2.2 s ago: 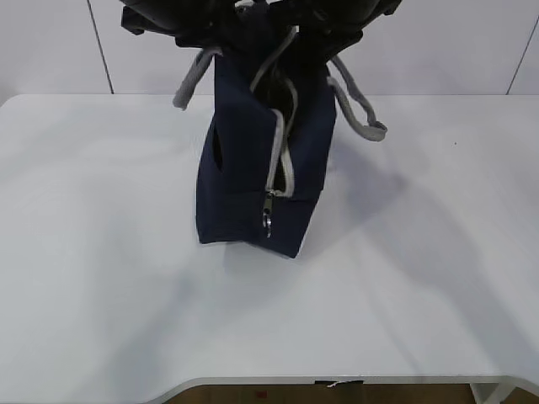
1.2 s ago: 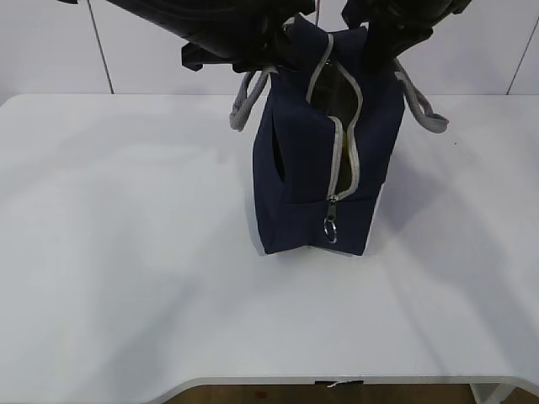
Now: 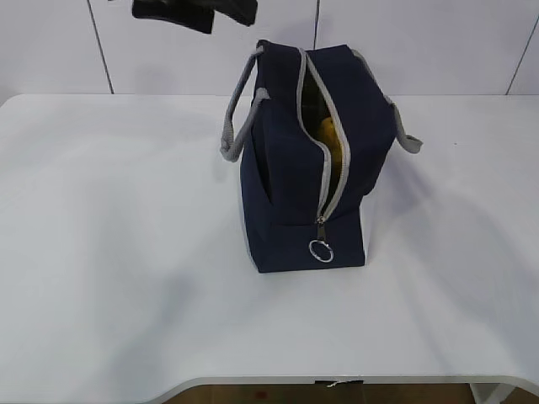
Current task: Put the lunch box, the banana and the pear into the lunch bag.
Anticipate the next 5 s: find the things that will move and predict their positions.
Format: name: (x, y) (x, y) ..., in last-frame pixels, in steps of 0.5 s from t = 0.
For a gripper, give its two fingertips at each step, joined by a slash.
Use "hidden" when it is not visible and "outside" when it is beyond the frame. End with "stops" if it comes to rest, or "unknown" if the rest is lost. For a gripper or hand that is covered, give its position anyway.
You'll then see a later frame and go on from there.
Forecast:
robot's left gripper: (217, 24)/(254, 16) (149, 1)/outside (137, 28)/(170, 29) (126, 55)/(158, 56) (107, 113)/(138, 117) (105, 96)/(133, 101) (103, 84)/(131, 90) (104, 78)/(132, 84) stops
robot's right gripper: outside outside (512, 165)/outside (452, 257)/(479, 231) (428, 255)/(453, 227) (364, 242)/(385, 216) (337, 264)/(353, 237) (324, 271)/(340, 245) (318, 279)/(331, 257) (313, 265)/(326, 244) (311, 259)/(321, 243)

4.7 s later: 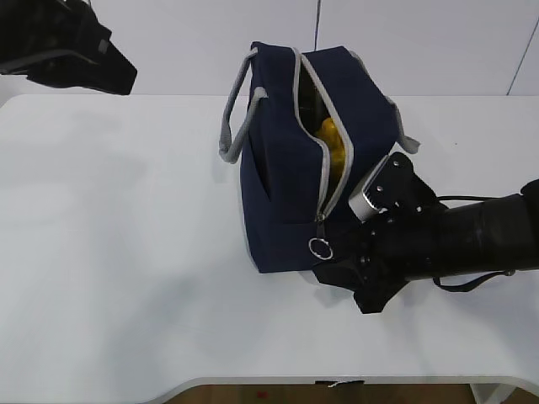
navy lunch bag: (313, 157) (313, 157) (313, 157) (312, 156) (308, 153) (300, 148) (289, 141) (285, 139) (285, 136) stops
robot's left gripper: (104, 76)/(132, 82) (104, 76)/(132, 82) (104, 76)/(132, 82) (104, 76)/(132, 82) (107, 77)/(135, 82) (110, 78)/(138, 82) (111, 80)/(139, 85) (118, 73)/(145, 79) (127, 76)/(154, 81) (180, 85)/(204, 92) (203, 89)/(226, 95)
robot's right gripper: (313, 271)/(326, 251) (312, 259)/(320, 247) (316, 252)/(316, 251) (326, 229)/(326, 228) (326, 189)/(326, 189) (306, 90)/(306, 89) (281, 63)/(281, 63) (282, 64)/(283, 64) (277, 50)/(277, 49) (276, 42)/(276, 42) (276, 42)/(276, 42)

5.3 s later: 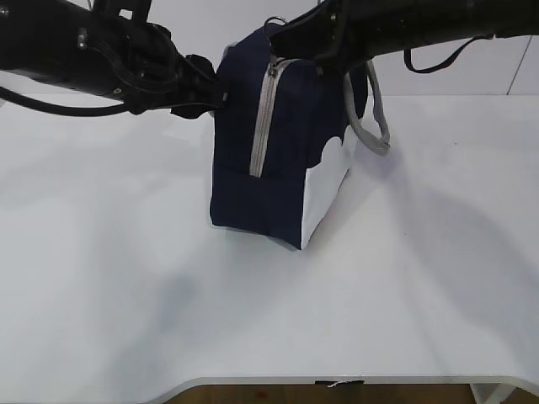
navy lunch bag: (285, 134) (285, 134) (285, 134) (283, 134) (281, 135) (280, 137) (280, 136) (277, 139) (276, 140) (280, 144) (277, 146)
robot's left gripper: (204, 91)/(231, 99) (212, 91)/(249, 105) (220, 92)/(253, 106) (235, 106)/(245, 110) (238, 114)/(241, 116) (236, 123)/(239, 124) (237, 123)/(239, 124) (235, 126)/(237, 127) stops
robot's right gripper: (276, 43)/(276, 42) (276, 43)/(276, 42) (276, 43)/(276, 42) (276, 43)/(276, 42) (277, 32)/(278, 32) (297, 9)/(298, 9) (299, 9)/(299, 9) (315, 11)/(315, 11) (319, 18)/(319, 18) (332, 43)/(332, 43) (326, 39)/(326, 39)

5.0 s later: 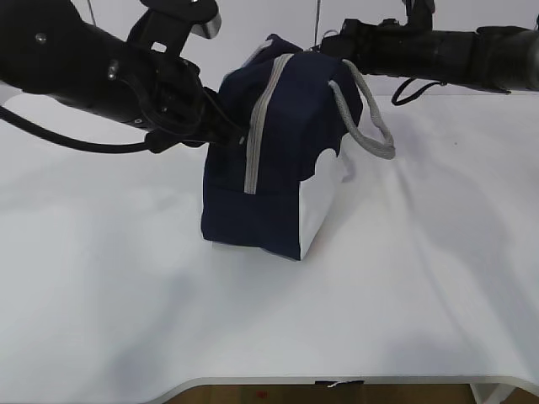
navy lunch bag: (277, 146) (276, 147) (275, 149) (275, 150) (275, 150) (274, 150) (272, 150) (274, 150) (277, 148) (277, 143) (272, 135)
robot's left gripper: (234, 129)/(236, 129) (218, 109)/(248, 121) outside/(247, 3) (237, 0)/(273, 1) (226, 11)/(258, 7) (239, 25)/(270, 19) (250, 41)/(271, 37) (267, 45)/(270, 45) (270, 34)/(272, 34) (283, 23)/(285, 22) (285, 5)/(287, 5)
robot's right gripper: (328, 45)/(328, 45) (309, 31)/(310, 31) (311, 26)/(311, 26) (313, 25)/(313, 25) (313, 25)/(313, 25) (313, 25)/(313, 25) (313, 26)/(314, 26) (314, 26)/(314, 26) (323, 21)/(323, 21) (325, 21)/(325, 21) (321, 46)/(321, 46)

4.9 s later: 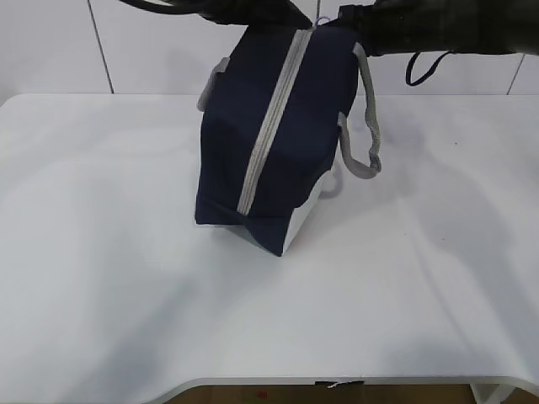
navy lunch bag: (275, 135) (265, 137) (261, 131) (269, 123) (275, 129) (274, 137) (264, 147) (257, 154) (258, 149) stops
robot's left gripper: (285, 8)/(287, 8) (287, 2)/(289, 2) outside outside outside (303, 21)/(304, 21) (288, 51)/(312, 51) (271, 31)/(304, 37) (222, 48)/(248, 63) (62, 30)/(100, 46) outside
robot's right gripper: (323, 37)/(324, 37) (316, 66)/(316, 66) (314, 84)/(315, 84) (314, 69)/(318, 71) outside/(321, 2) outside outside outside outside outside outside

